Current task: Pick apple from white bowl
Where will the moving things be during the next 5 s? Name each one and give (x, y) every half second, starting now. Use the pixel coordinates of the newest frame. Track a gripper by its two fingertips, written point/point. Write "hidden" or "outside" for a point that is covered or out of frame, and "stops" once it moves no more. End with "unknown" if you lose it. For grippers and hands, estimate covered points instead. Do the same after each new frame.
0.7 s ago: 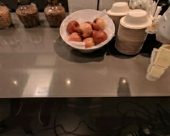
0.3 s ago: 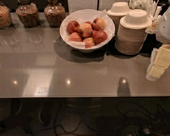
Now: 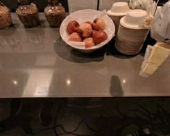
robot gripper with yellow fingers: (144, 75)/(140, 26) (124, 63)/(123, 17) (104, 50)/(106, 8) (88, 40)/(92, 2) (84, 38)/(89, 1) (85, 39)/(88, 2) (86, 41)/(87, 4) (86, 39)/(87, 10) (86, 40)/(88, 14) (85, 42)/(88, 17) (85, 42)/(87, 19)

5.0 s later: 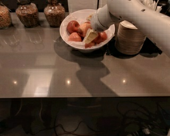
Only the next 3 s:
red-yellow apple: (86, 30) (85, 29) (85, 29) (85, 29) (84, 30) (84, 30) (84, 27)
robot gripper with yellow fingers: (85, 42)/(87, 19) (84, 38)/(87, 21) (84, 36)/(86, 22) (84, 36)/(86, 22) (84, 37)/(86, 22) (84, 37)/(85, 21) (84, 35)/(85, 18)

